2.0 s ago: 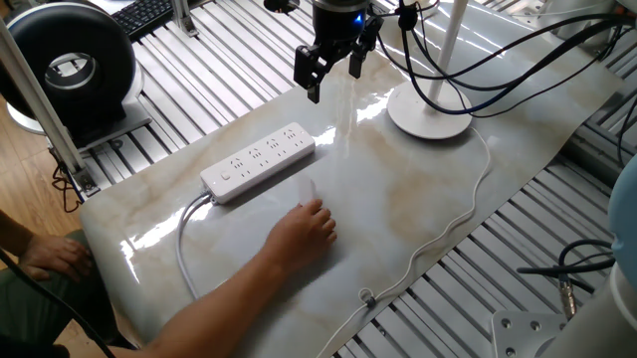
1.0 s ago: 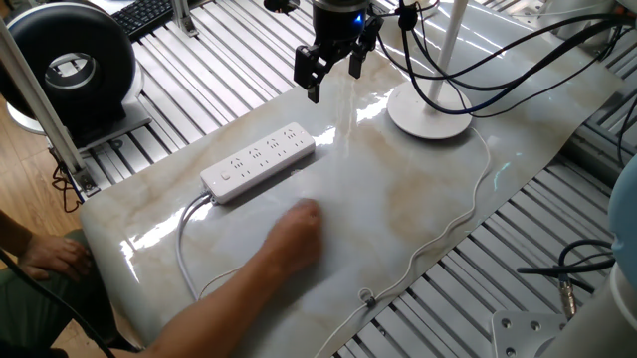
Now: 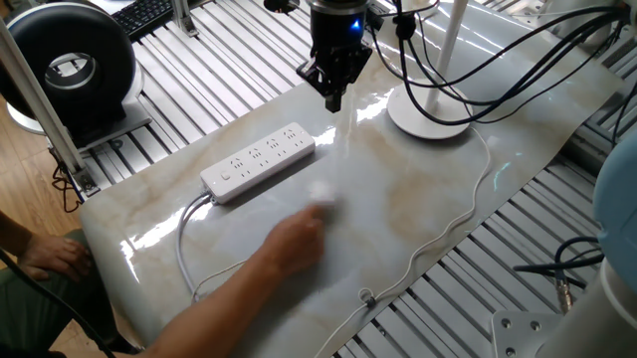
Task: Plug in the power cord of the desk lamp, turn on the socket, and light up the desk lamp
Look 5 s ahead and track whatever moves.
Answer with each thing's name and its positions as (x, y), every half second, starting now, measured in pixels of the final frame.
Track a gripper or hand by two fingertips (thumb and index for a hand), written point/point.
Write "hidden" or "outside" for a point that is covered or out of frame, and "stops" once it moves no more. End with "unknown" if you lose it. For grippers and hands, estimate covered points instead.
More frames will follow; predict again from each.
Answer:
white power plug: (320, 193) (293, 182) (283, 189) (291, 188) (319, 191) (338, 199) (366, 222) stops
hand on the right: (313, 207)/(324, 205) (293, 202)/(303, 200) (290, 204)/(301, 202) (297, 207)/(308, 207) (310, 209)/(319, 207) (332, 227)/(342, 226) (355, 236)/(361, 240) stops
gripper: (332, 109)/(332, 109) (330, 110)/(330, 110) (326, 110)/(327, 110) (324, 110)/(324, 110) (323, 110)/(323, 110) (321, 110)/(322, 110) (320, 110)/(321, 110) (321, 112)/(333, 107) (327, 114)/(349, 101) (334, 116)/(355, 100) (339, 118)/(356, 106)

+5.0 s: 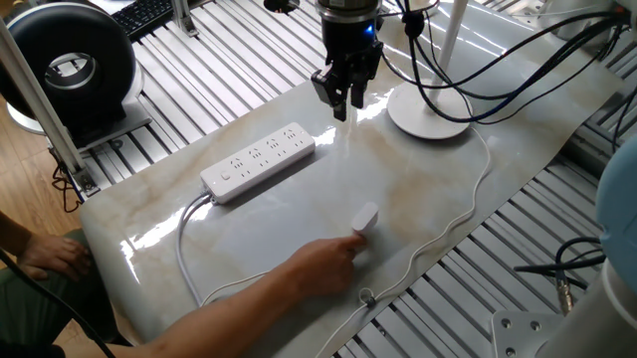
gripper: (340, 118)/(356, 106) (345, 123)/(346, 122) (334, 125)/(334, 125) (329, 129)/(329, 129) (315, 131)/(316, 130) (309, 129)/(310, 129) (316, 122)/(316, 122) (322, 120)/(322, 120) (320, 120)/(321, 119) (324, 123)/(325, 122) (326, 126)/(327, 125)

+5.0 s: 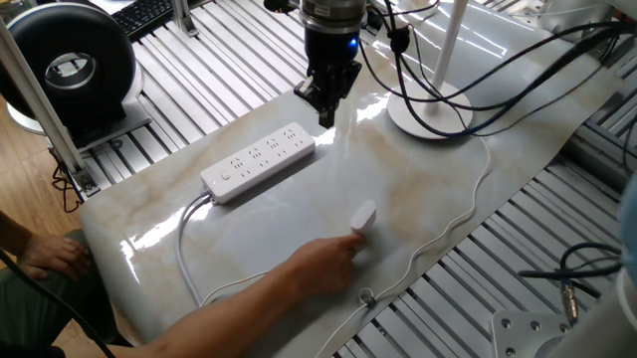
white power plug: (363, 216) (354, 212) (332, 204) (322, 199) (309, 193) (313, 193) (313, 193) (314, 193) (315, 193) (320, 179) (320, 176)
hand on the right: (353, 233)/(363, 237) (348, 231)/(358, 233) (334, 226)/(344, 225) (325, 219)/(334, 217) (317, 212)/(325, 209) (321, 210)/(329, 207) (322, 210)/(330, 207) (322, 210)/(330, 207) (323, 209)/(331, 207) (322, 196)/(332, 193) (324, 193)/(334, 189)
gripper: (325, 125)/(326, 125) (340, 139)/(341, 139) (348, 157)/(349, 157) (365, 170)/(365, 170) (338, 183)/(339, 183) (323, 186)/(329, 182) (310, 187)/(328, 175) (307, 186)/(327, 172) (307, 183)/(325, 171) (308, 181)/(326, 170) (311, 179)/(321, 174)

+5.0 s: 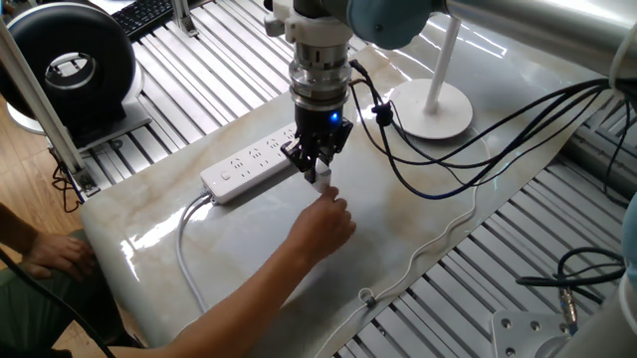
white power plug: (320, 176) (320, 175) (319, 166) (318, 158) (316, 151) (313, 145) (311, 139) (314, 133) (320, 132) (320, 134) (313, 134)
hand on the right: (324, 193)/(334, 189) (325, 193)/(336, 190) (279, 276)/(291, 276) (140, 318)/(154, 318) outside outside outside outside outside outside outside
hand on the left: (51, 274)/(82, 277) (51, 274)/(82, 277) (54, 275)/(84, 274) (52, 283)/(80, 278) (47, 308)/(72, 303) (42, 340)/(63, 338) (39, 352)/(58, 351) stops
gripper: (311, 179)/(321, 174) (317, 174)/(317, 174) (317, 168)/(317, 168) (316, 159)/(316, 159) (315, 156)/(315, 156) (312, 149)/(312, 149) (311, 141)/(311, 141) (315, 134)/(315, 134) (321, 134)/(320, 133) (322, 136)/(321, 135) (313, 136)/(313, 136)

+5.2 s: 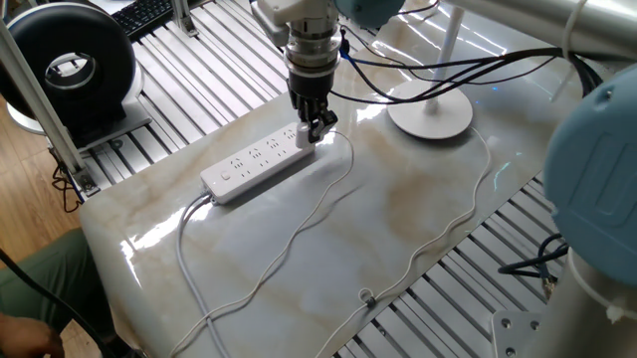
hand on the left: (38, 352)/(57, 351) (69, 326)/(84, 313) (171, 216)/(170, 177) (222, 202)/(226, 159) stops

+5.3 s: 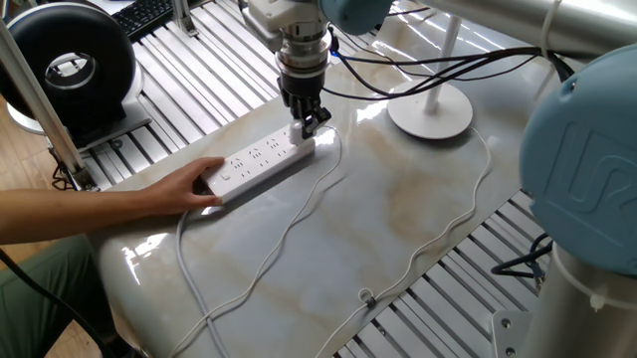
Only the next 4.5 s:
white power plug: (302, 131) (302, 133) (302, 135) (308, 133) (317, 131) stops
white power strip: (258, 162) (258, 162) (258, 162) (265, 159) (273, 157) stops
hand on the left: (222, 201)/(224, 160) (199, 211)/(205, 170) (176, 221)/(187, 179) (83, 270)/(101, 246) (38, 355)/(58, 352) stops
gripper: (302, 132)/(302, 132) (302, 134)/(302, 134) (302, 136)/(302, 136) (316, 137)/(303, 123) (325, 132)/(309, 115) (326, 128)/(316, 114) (316, 129)/(316, 128) (285, 141)/(285, 141) (257, 147)/(257, 147) (243, 154)/(243, 154)

